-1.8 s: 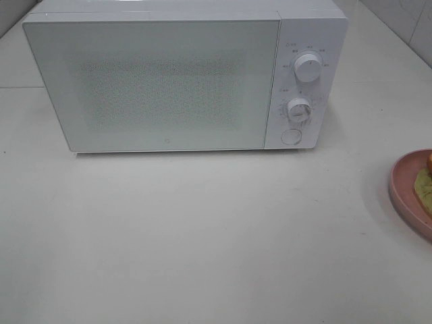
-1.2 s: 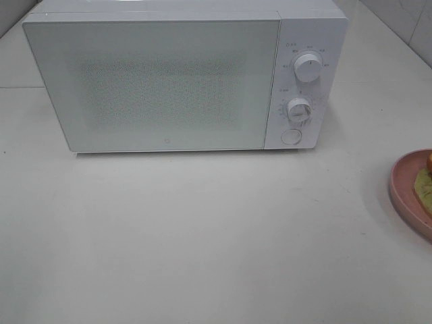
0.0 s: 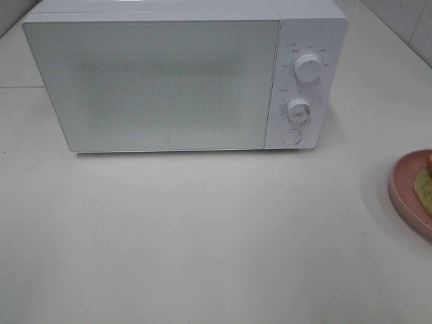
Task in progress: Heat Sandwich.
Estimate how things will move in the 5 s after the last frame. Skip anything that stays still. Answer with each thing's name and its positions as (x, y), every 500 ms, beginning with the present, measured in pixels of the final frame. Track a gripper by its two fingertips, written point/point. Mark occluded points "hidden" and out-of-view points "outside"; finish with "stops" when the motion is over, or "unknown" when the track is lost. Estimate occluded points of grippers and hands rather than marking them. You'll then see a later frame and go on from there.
black robot gripper: outside outside outside (410, 66)/(413, 70) (377, 83)/(381, 85) (340, 101)/(346, 102) (309, 134)/(315, 135) (310, 134)/(316, 135) (323, 148)/(324, 125) (336, 161)/(331, 115) (329, 167)/(327, 146)

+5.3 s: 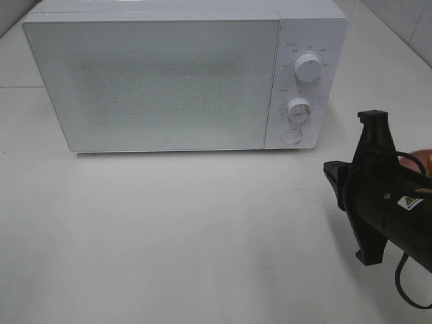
white microwave door: (159, 86) (159, 86) (159, 86) (159, 86) (159, 86) (159, 87) (154, 99) (122, 137) (93, 158) (88, 161) (88, 161)
black robot gripper: (325, 170)/(325, 164) (311, 172)/(310, 166) (298, 155)/(298, 149) (295, 141)/(295, 137) (290, 140)/(290, 136) (289, 139)/(289, 134) (287, 137)/(287, 132) (287, 137)/(287, 132) (287, 137)/(287, 132) (285, 139)/(286, 134) (287, 150)/(290, 145)

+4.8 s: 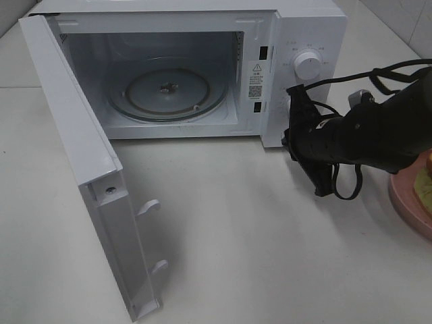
black robot gripper: (283, 142)/(285, 136) (293, 161)/(297, 159) (338, 192)/(344, 193) (373, 202)/(379, 202) (386, 196)/(403, 186) (391, 197)/(414, 184) (392, 203)/(416, 194) (392, 210)/(417, 203) (396, 214)/(418, 208) (403, 216)/(418, 209) (412, 213)/(422, 207)

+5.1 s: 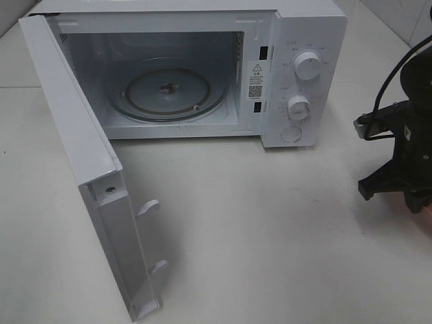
pink plate with sandwich: (431, 189) (431, 181) (429, 179) (423, 181) (384, 171) (343, 165) (308, 172) (289, 179) (236, 159) (196, 135) (174, 123)
black robot gripper: (414, 211)/(423, 206) (416, 205)/(425, 200) (414, 207)/(423, 201) (418, 217)/(425, 210) (404, 218)/(408, 207) (388, 205)/(391, 195) (370, 200)/(373, 189) (355, 198)/(358, 187) (297, 177)/(300, 167) (249, 151)/(251, 141) (221, 138)/(223, 129)

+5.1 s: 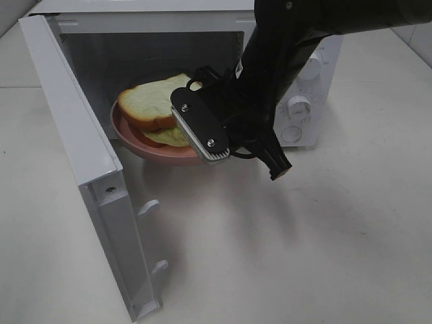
pink plate with sandwich: (170, 121) (164, 109) (162, 99) (163, 92) (168, 88) (170, 86) stops
black robot gripper: (216, 136)/(218, 128) (204, 125)/(206, 116) (195, 117)/(197, 108) (187, 111)/(189, 102) (185, 108)/(187, 100) (184, 107)/(186, 98) (184, 107)/(186, 96) (183, 109)/(185, 93) (183, 112)/(185, 89) (183, 115)/(185, 86) (189, 118)/(191, 85)

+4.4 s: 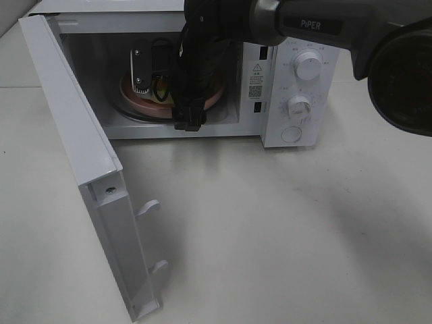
black robot gripper: (182, 114)/(184, 86) (188, 117)/(190, 85) (194, 120)/(196, 85) (211, 134)/(213, 92) (233, 147)/(238, 99) (267, 162)/(272, 108) outside outside outside outside outside

